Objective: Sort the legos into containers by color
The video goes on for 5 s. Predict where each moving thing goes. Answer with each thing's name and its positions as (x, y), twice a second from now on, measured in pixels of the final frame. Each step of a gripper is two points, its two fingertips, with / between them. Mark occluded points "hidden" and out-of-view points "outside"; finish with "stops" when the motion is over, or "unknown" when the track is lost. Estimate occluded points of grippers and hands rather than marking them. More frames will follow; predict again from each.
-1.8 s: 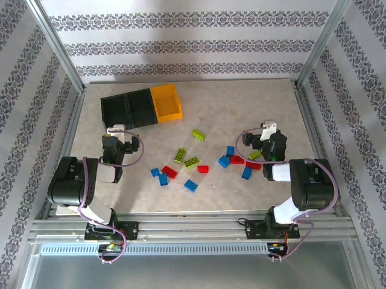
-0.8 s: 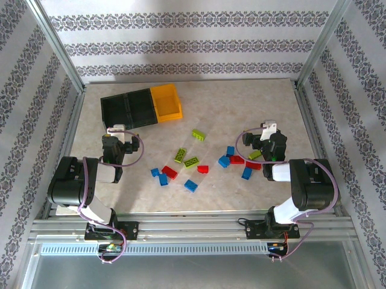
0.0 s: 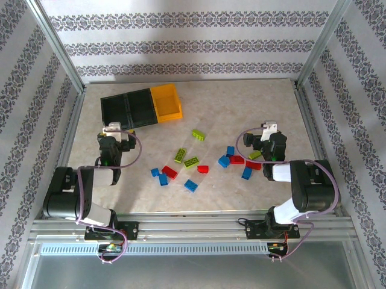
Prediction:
joined black and yellow bins: (141, 107) (141, 107) (141, 107) (141, 107) (155, 109) (175, 115) (188, 116) (197, 115) stops
green lego brick: (198, 135) (198, 135) (198, 135) (198, 135) (198, 135) (200, 138) (205, 142) (210, 146) stops
robot's left gripper: (108, 132)/(130, 131) (100, 116)/(122, 111) (112, 113)/(132, 107) (120, 114)/(134, 110) (140, 116)/(145, 115) (160, 122)/(165, 121) (177, 128)/(181, 127) (182, 122)/(188, 121) (179, 123)/(195, 119) (165, 118)/(186, 115) (139, 139)/(161, 137)
robot's right gripper: (248, 131)/(268, 130) (255, 123)/(276, 125) (256, 128)/(278, 133) (260, 130)/(281, 136) (259, 132)/(280, 138) (260, 137)/(281, 145) (262, 140)/(283, 150) (257, 144)/(277, 154) (255, 147)/(274, 158) (251, 151)/(270, 161) (249, 153)/(268, 163)

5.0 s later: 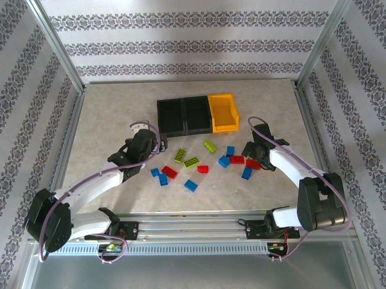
green lego brick: (255, 155) (255, 155) (254, 154) (252, 153) (246, 141) (234, 119) (225, 115) (221, 119) hidden hidden hidden
robot's left gripper: (139, 139)/(161, 136) (130, 145)/(151, 139) (129, 146)/(150, 140) (127, 146)/(148, 139) (127, 147)/(148, 140) (129, 149)/(149, 142) stops
robot's right gripper: (249, 153)/(268, 163) (248, 148)/(265, 155) (249, 152)/(262, 157) (248, 150)/(255, 153) (246, 144)/(250, 146) (230, 109)/(234, 110) (223, 111)/(227, 112) (219, 115)/(228, 114) (216, 110)/(229, 109) (206, 139)/(219, 136) (204, 147)/(218, 144)

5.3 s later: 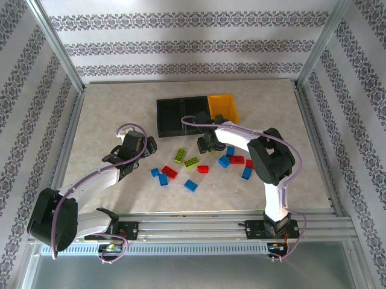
green lego brick: (210, 146) (208, 147) (211, 141) hidden (223, 117) (226, 119) stops
red lego brick: (169, 172) (169, 172) (169, 172) (169, 172) (169, 172) (169, 172) (169, 172) (169, 172) (171, 172) (178, 172) (183, 170)
robot's left gripper: (130, 150)/(150, 142) (130, 150)/(149, 142) (130, 151)/(149, 143) (130, 151)/(149, 142) (128, 150)/(147, 142) (128, 150)/(147, 141) (128, 150)/(147, 142) (133, 154)/(152, 147) (140, 167)/(160, 164) (143, 174)/(160, 172) (142, 175)/(156, 172)
robot's right gripper: (205, 149)/(216, 146) (205, 149)/(211, 147) (208, 142)/(212, 141) (221, 119)/(226, 119) (222, 112)/(226, 112) (222, 114)/(229, 113) (221, 112)/(231, 111) (223, 118)/(238, 118) (228, 131)/(249, 133) (230, 134)/(252, 136) (231, 134)/(253, 137)

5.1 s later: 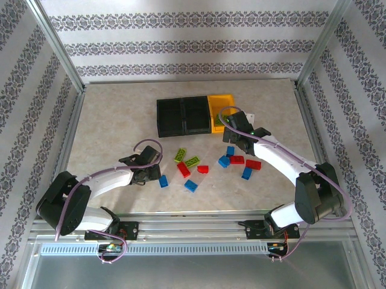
robot's left gripper: (142, 175)/(155, 173) (142, 174)/(153, 172) (142, 174)/(152, 172) (142, 173)/(150, 172) (142, 168)/(149, 167) (153, 139)/(159, 138) (167, 116)/(174, 116) (168, 116)/(176, 116) (165, 116)/(176, 117) (155, 126)/(168, 127) (150, 162)/(165, 162)

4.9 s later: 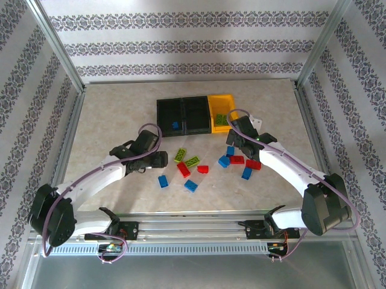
blue lego brick: (163, 181) (163, 181) (163, 181) (163, 181) hidden hidden hidden hidden hidden hidden (168, 116)
robot's left gripper: (149, 160)/(164, 159) (156, 175)/(172, 176) (155, 178)/(169, 180) (153, 180)/(165, 182) (156, 180)/(164, 182) (157, 170)/(164, 171) (162, 135)/(169, 135) (167, 114)/(173, 115) (163, 113)/(173, 114) (159, 114)/(174, 115) (147, 118)/(169, 118)
robot's right gripper: (235, 137)/(256, 143) (235, 136)/(256, 143) (235, 138)/(256, 144) (235, 138)/(256, 145) (235, 139)/(256, 146) (235, 140)/(256, 147) (235, 141)/(256, 147) (243, 145)/(264, 153) (245, 145)/(265, 153) (248, 149)/(268, 159) (249, 158)/(268, 170)

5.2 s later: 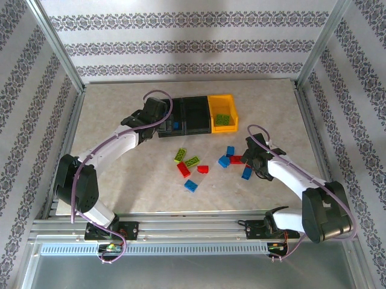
red lego brick: (253, 164) (253, 164) (253, 164) hidden (255, 167) (255, 167) hidden hidden hidden hidden (201, 123)
robot's left gripper: (145, 121)/(167, 121) (146, 122)/(168, 121) (147, 121)/(168, 121) (148, 122)/(169, 121) (148, 122)/(169, 121) (148, 122)/(169, 121) (146, 123)/(168, 122) (143, 127)/(165, 126) (139, 132)/(161, 130) (138, 135)/(160, 133) (138, 136)/(160, 133)
robot's right gripper: (249, 160)/(267, 172) (250, 158)/(267, 171) (248, 159)/(265, 171) (250, 165)/(266, 177) (249, 163)/(261, 172) (251, 162)/(257, 167) (248, 150)/(254, 153) (220, 122)/(226, 123) (199, 114)/(206, 113) (196, 118)/(206, 116) (195, 114)/(208, 112)

